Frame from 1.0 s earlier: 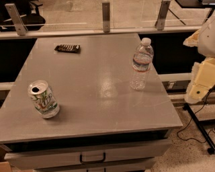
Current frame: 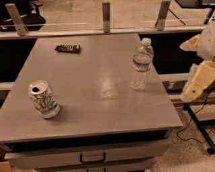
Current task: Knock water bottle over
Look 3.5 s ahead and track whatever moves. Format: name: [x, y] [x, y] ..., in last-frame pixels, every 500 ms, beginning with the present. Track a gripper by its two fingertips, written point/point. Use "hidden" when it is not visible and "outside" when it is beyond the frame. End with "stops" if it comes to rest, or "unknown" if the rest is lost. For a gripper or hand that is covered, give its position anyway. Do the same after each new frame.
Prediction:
clear plastic water bottle: [141, 66] [141, 66] [141, 66] [133, 70] [109, 83] [92, 81] [85, 79] [82, 77]
robot gripper: [180, 47]/[184, 99] [165, 52]/[168, 98] [149, 54]/[152, 95] [136, 53]/[135, 94] [116, 52]/[117, 90] [111, 50]/[112, 86] [116, 47]/[117, 83] [122, 44]/[123, 81]

